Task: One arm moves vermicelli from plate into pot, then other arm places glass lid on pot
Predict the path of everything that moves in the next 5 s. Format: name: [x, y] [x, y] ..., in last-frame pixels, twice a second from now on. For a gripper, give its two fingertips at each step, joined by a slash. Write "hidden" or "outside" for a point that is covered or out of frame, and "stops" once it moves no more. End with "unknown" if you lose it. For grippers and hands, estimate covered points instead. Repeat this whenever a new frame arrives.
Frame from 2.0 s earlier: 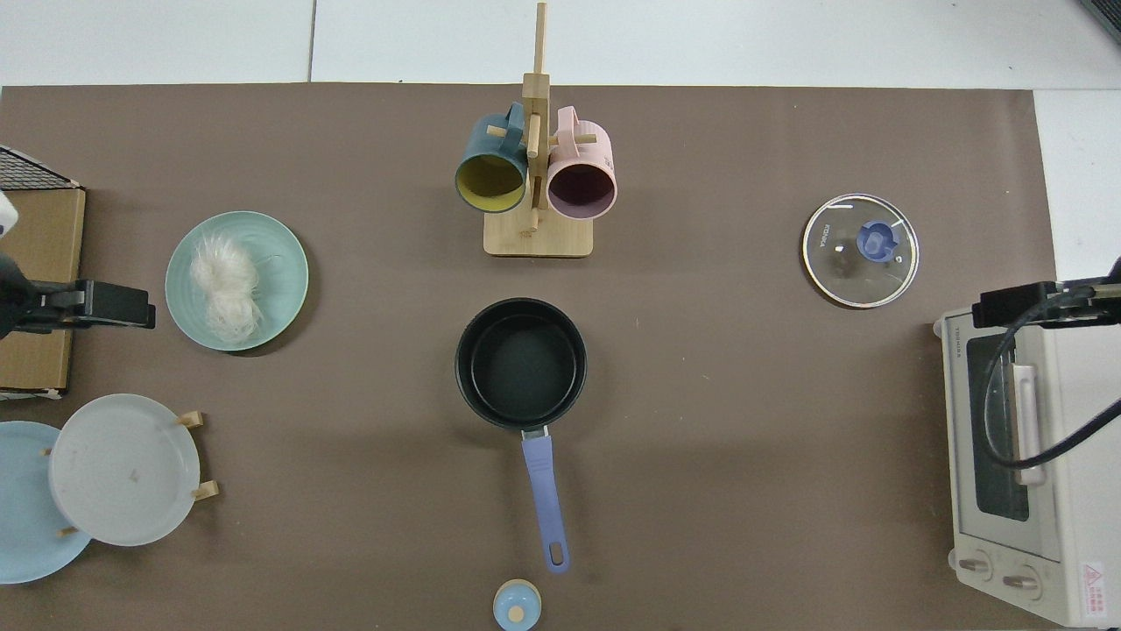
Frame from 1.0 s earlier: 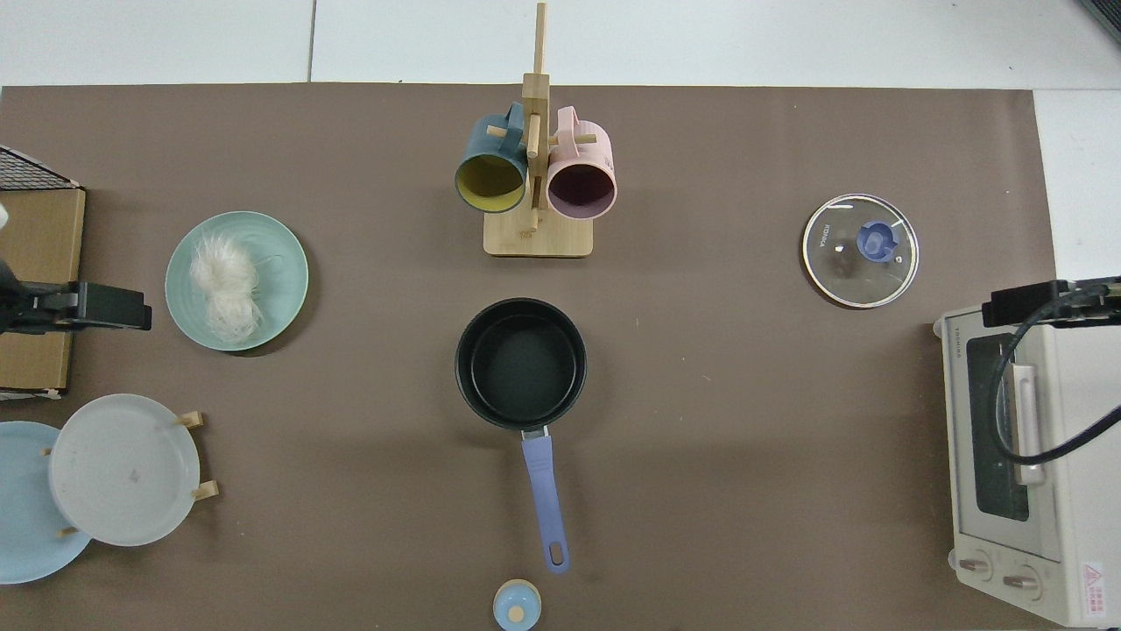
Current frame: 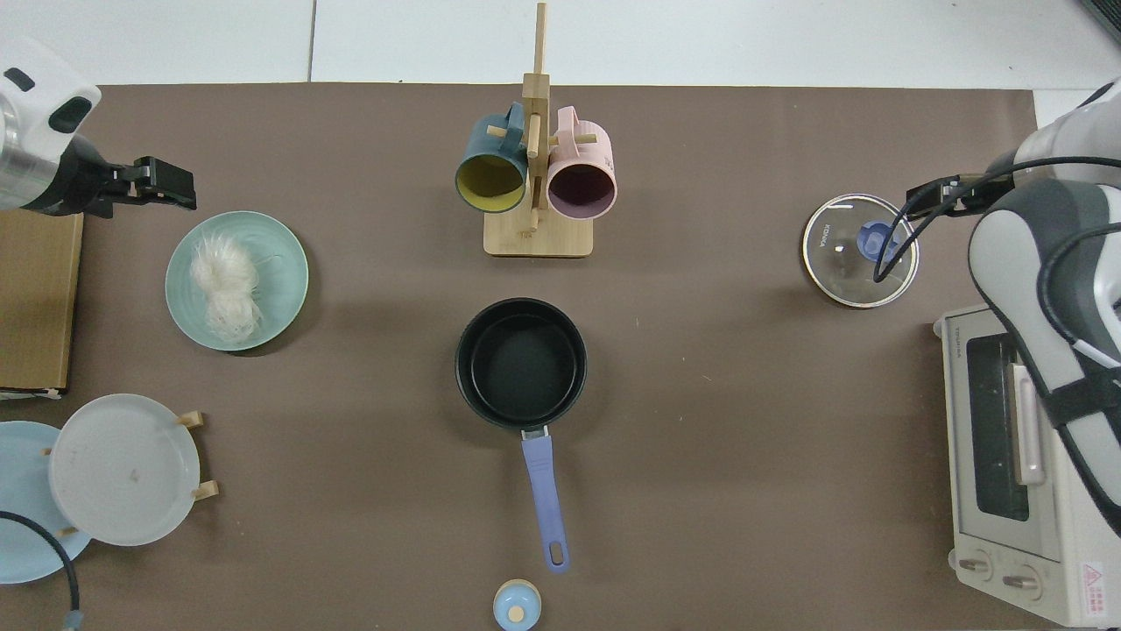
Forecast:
white vermicelli bundle: [226, 287] [226, 287] [226, 287] [227, 288] [231, 291] [279, 268] [454, 305] [499, 336] [510, 364] [513, 351] [513, 351]
glass lid with blue knob: [860, 251] [860, 251] [860, 251] [860, 251] [860, 251] [862, 249] [878, 240] [915, 250] [940, 264] [935, 270] [824, 284]
robot's left gripper: [189, 202]/[111, 210] [193, 190]/[121, 198] [242, 238]/[178, 245] [250, 257]/[198, 267] [239, 252]/[210, 258] [270, 219]/[240, 228] [441, 251]/[412, 264] [493, 286]/[466, 297] [513, 323]/[488, 331] [482, 280]/[409, 299] [369, 258]/[286, 277]
robot's right gripper: [990, 217]/[915, 215] [934, 215]/[868, 211] [912, 232]/[850, 228] [909, 239]/[848, 235] [898, 240]/[856, 239] [899, 238]/[856, 237] [918, 230]/[873, 228] [964, 238]/[913, 236] [991, 251]/[938, 249] [1002, 254]/[947, 252] [871, 269]/[816, 269]

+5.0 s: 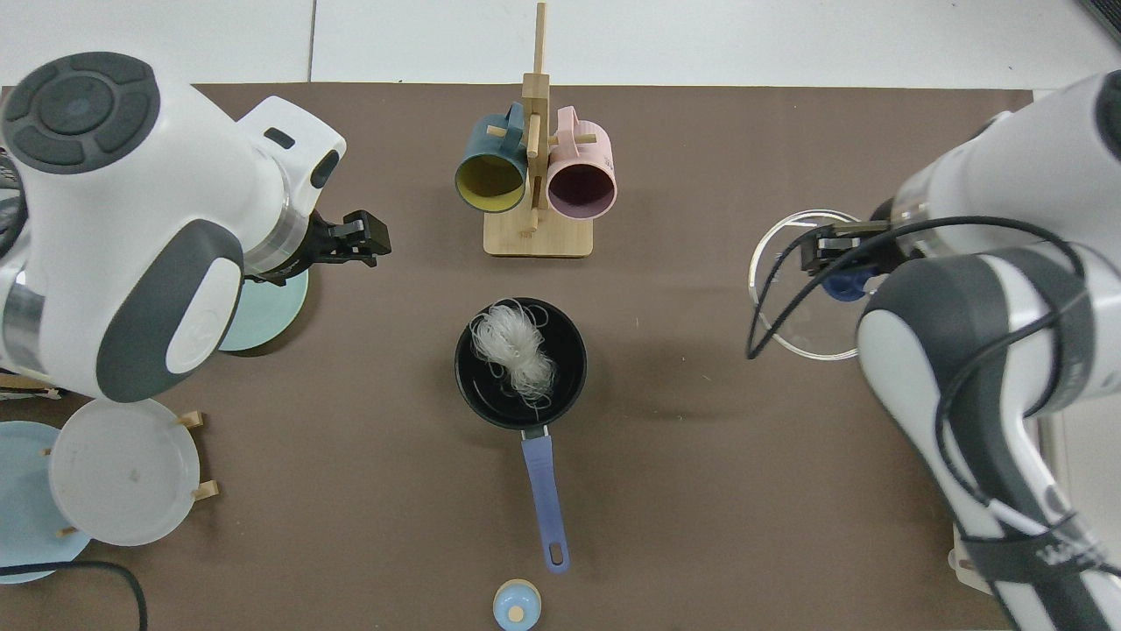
glass lid with blue knob: [823, 284] [642, 340] [531, 349] hidden [517, 363] stops
robot's left gripper: [368, 258]/[285, 277] [322, 279]/[231, 292] [190, 308]/[91, 308] [191, 303]/[92, 303] [200, 298]/[102, 296] [203, 295]/[105, 292] [199, 281]/[100, 279] [189, 280]/[90, 279] stops
robot's right gripper: [869, 270]/[814, 269] [689, 330]/[634, 328] [561, 343]/[511, 338] [545, 342]/[497, 339] [533, 346]/[486, 343] [546, 355]/[499, 352] stops

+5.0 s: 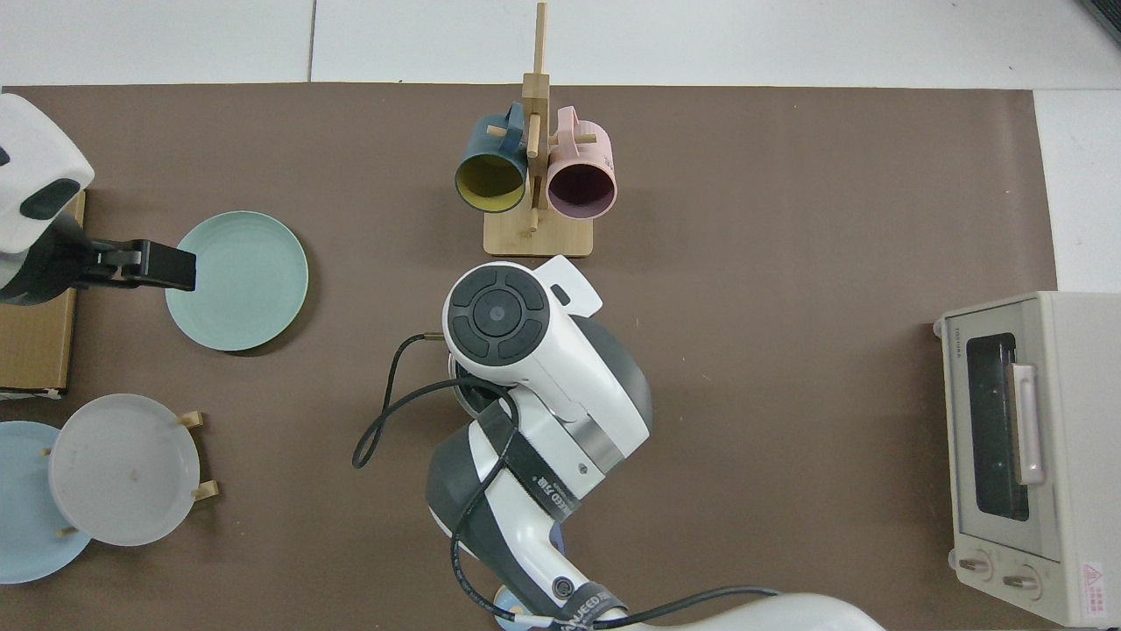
robot's right gripper: [546, 355]/[498, 350] [546, 355]/[498, 350] [546, 354]/[499, 351] [547, 354]/[499, 352] [548, 355]/[500, 352] [572, 358]/[503, 354] [606, 336]/[530, 326] [670, 310]/[589, 292] [905, 231]/[809, 215] [1013, 236]/[912, 223] [1034, 268]/[936, 255]

